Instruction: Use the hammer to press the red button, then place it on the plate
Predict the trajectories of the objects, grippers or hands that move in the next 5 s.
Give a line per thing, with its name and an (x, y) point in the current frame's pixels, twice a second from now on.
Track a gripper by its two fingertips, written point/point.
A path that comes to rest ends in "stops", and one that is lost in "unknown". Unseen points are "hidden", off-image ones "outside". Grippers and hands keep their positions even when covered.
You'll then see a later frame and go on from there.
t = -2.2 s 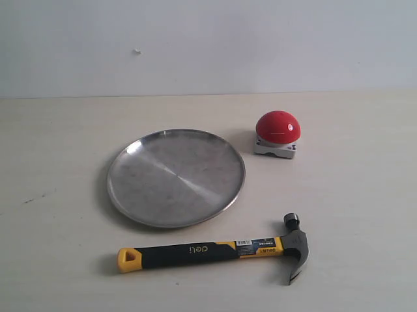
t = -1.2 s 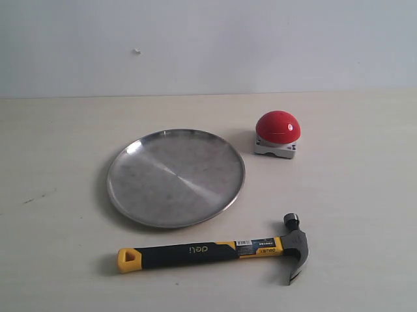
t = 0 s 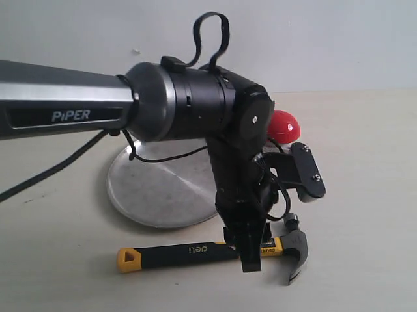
black and yellow claw hammer: (216, 251) (216, 251) (216, 251) (225, 234) (247, 183) (281, 122) (285, 113) (263, 100) (249, 93) (253, 88) (253, 86)
robot's left gripper: (246, 223)/(251, 255) (262, 236)/(265, 270) (264, 244)/(268, 275) (264, 246)/(266, 266) (290, 170)/(296, 191) (312, 80)/(332, 96) (304, 65)/(327, 77) (259, 49)/(282, 54) (257, 35)/(281, 39) (258, 29)/(283, 30) (258, 27)/(283, 28)
robot's right gripper: outside outside outside outside outside outside outside outside (346, 192)/(347, 192) (335, 189)/(355, 185) (308, 210)/(327, 196)

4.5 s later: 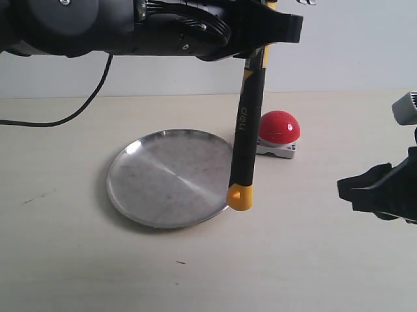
black and yellow claw hammer: (253, 88) (253, 86) (253, 87) (252, 89) (260, 90) (270, 91) (273, 91) (272, 92) (295, 97) (334, 103) (342, 123)
robot's left gripper: (258, 29)/(283, 30) (258, 27)/(283, 28) (257, 27)/(282, 29) (257, 30)/(282, 31) (273, 41)/(299, 43) (276, 28)/(303, 29) (276, 28)/(303, 29) (276, 31)/(303, 31) (267, 49)/(290, 57) (180, 67)/(180, 67) outside
robot's right gripper: (335, 189)/(355, 185) (308, 210)/(327, 196) (328, 209)/(350, 200) (303, 191)/(330, 178) (258, 157)/(295, 141) (231, 148)/(267, 137) (231, 133)/(256, 127) (234, 132)/(248, 129) (263, 123)/(277, 124) (302, 119)/(319, 119) (315, 133)/(332, 132)

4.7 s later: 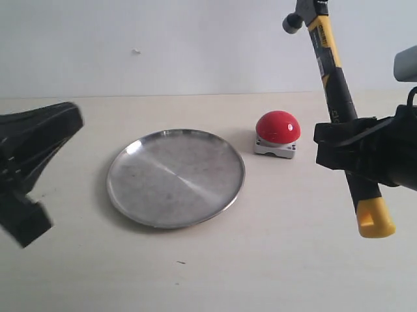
black and yellow claw hammer: (341, 114) (343, 130) (345, 147) (346, 157) (351, 161) (332, 129) (322, 129) hidden hidden (321, 68) (293, 63)
red dome button on grey base: (278, 134) (278, 134) (278, 134) (278, 134) (278, 134) (278, 134) (278, 134) (278, 134) (278, 134) (286, 135) (303, 138)
robot's left gripper: (88, 118)/(89, 118) outside outside outside outside outside outside stops
robot's right gripper: (314, 130)/(331, 128) (316, 141)/(333, 139) (320, 155)/(337, 153) (324, 171)/(341, 168) (328, 182)/(346, 179) (307, 134)/(324, 132) (299, 146)/(315, 144) (307, 123)/(323, 120) outside (289, 161)/(303, 158) (274, 76)/(290, 74)

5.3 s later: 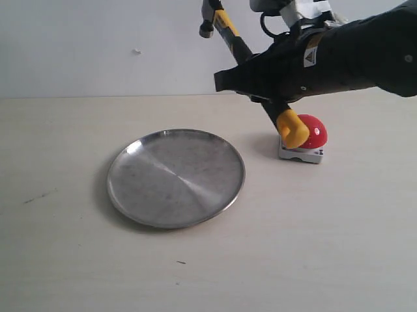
black and yellow claw hammer: (251, 68) (212, 107) (178, 144) (181, 164) (182, 168) (182, 175) (181, 182) (181, 186) stops
robot's right gripper: (234, 84)/(250, 81) (190, 122)/(205, 122) (161, 154)/(174, 156) (164, 172)/(176, 175) (166, 177)/(178, 181) (162, 174)/(179, 179) (165, 174)/(192, 182) (226, 157)/(228, 157) (250, 127)/(250, 127) outside outside

